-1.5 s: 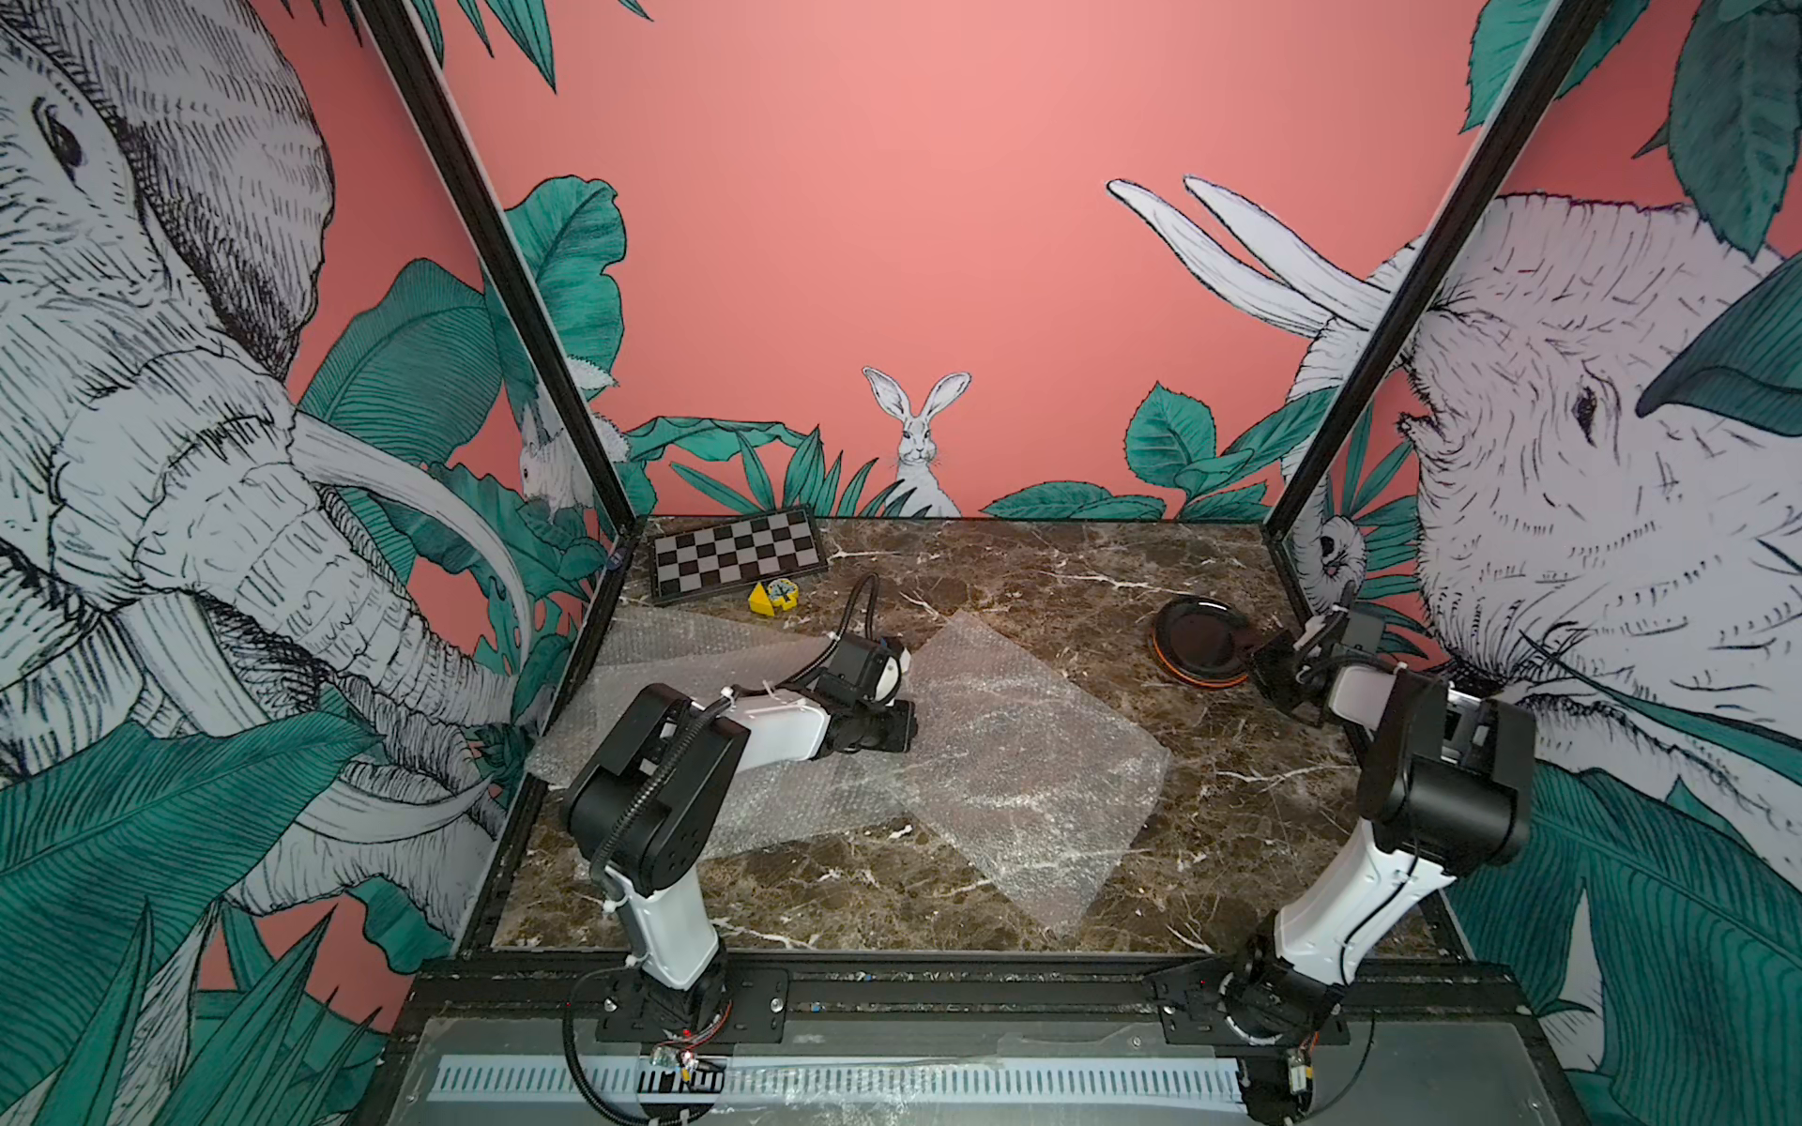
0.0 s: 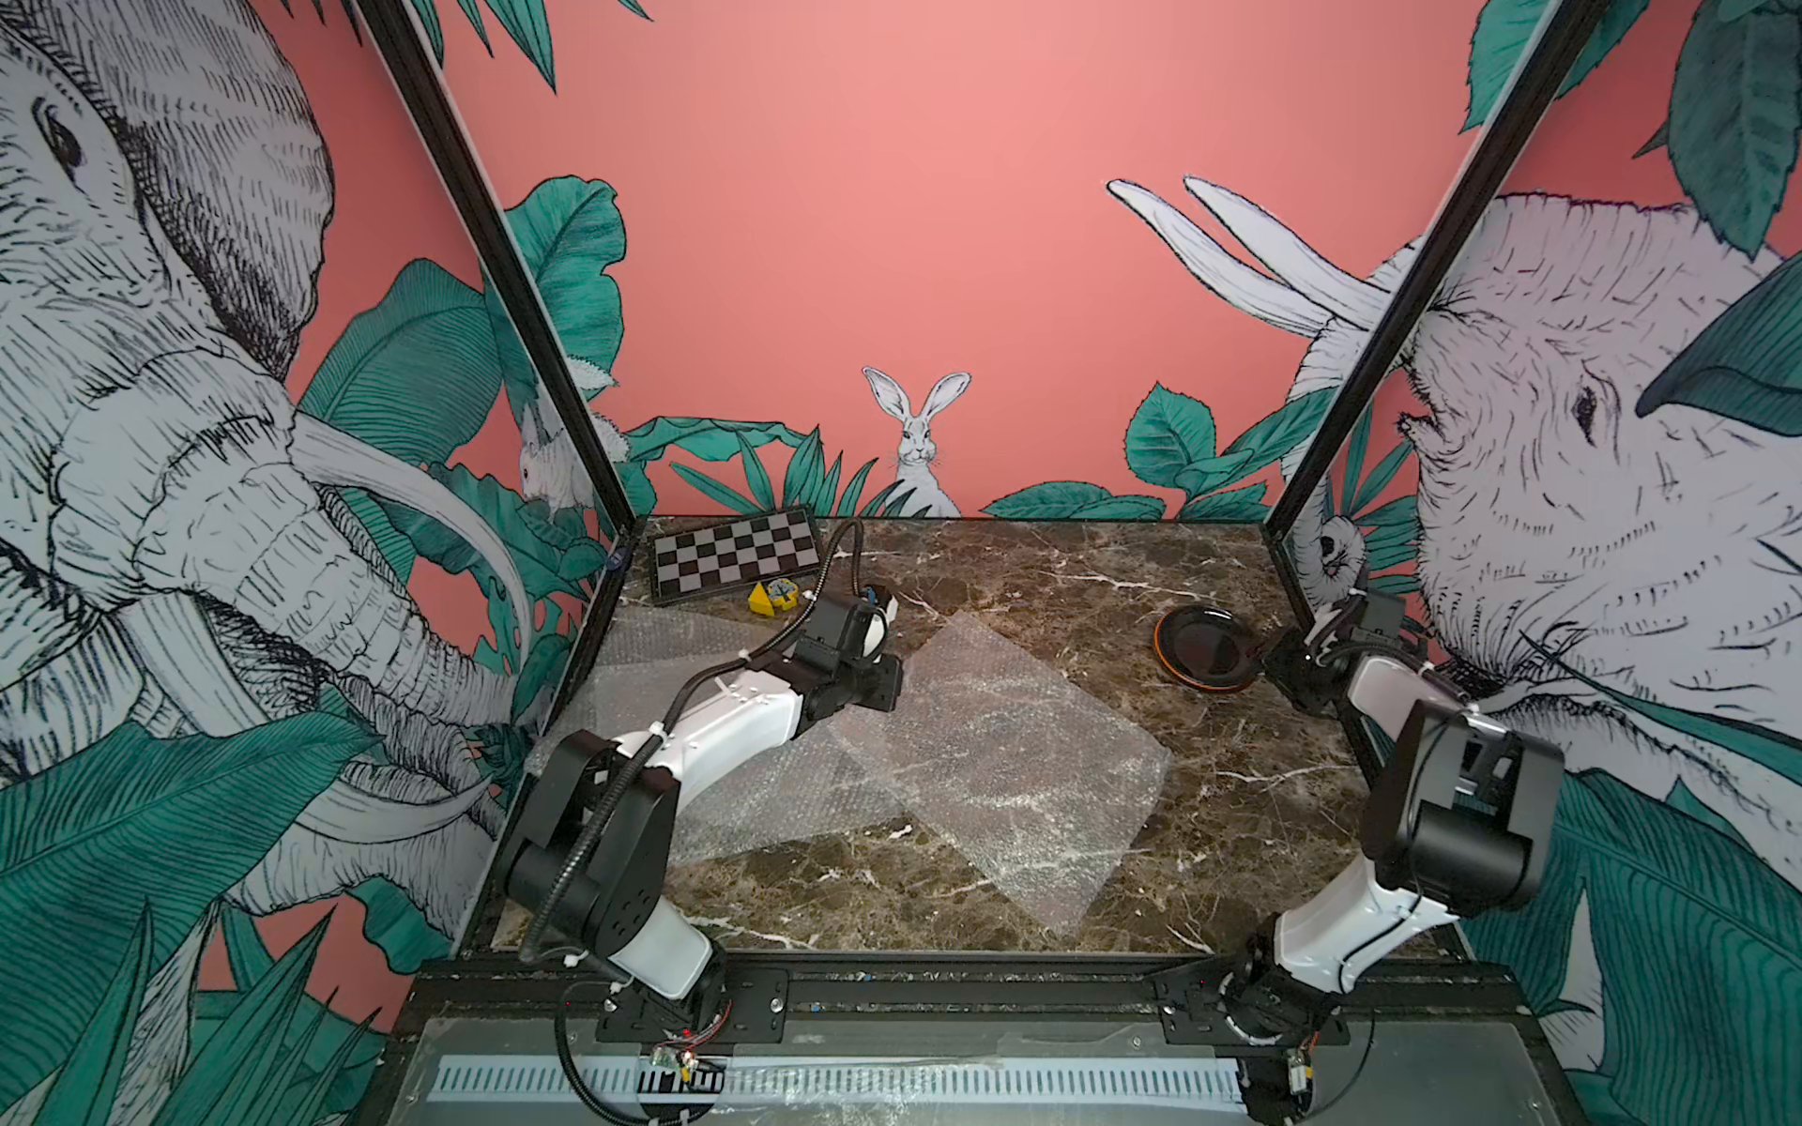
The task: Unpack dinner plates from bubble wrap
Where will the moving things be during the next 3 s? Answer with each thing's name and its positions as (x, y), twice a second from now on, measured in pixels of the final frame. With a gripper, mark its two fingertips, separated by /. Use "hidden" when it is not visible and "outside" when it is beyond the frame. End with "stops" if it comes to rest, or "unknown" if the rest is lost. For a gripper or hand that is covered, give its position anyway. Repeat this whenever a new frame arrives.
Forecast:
left gripper: (878, 662)/(895, 690) (805, 636)/(847, 645) (749, 646)/(801, 653) (699, 665)/(762, 671) (678, 671)/(749, 673) (687, 670)/(763, 670) (690, 664)/(763, 664)
right gripper: (1264, 670)/(1275, 645) (1242, 687)/(1273, 656) (1218, 693)/(1261, 670) (1208, 700)/(1263, 684) (1205, 702)/(1267, 691) (1191, 698)/(1259, 692) (1174, 687)/(1244, 684)

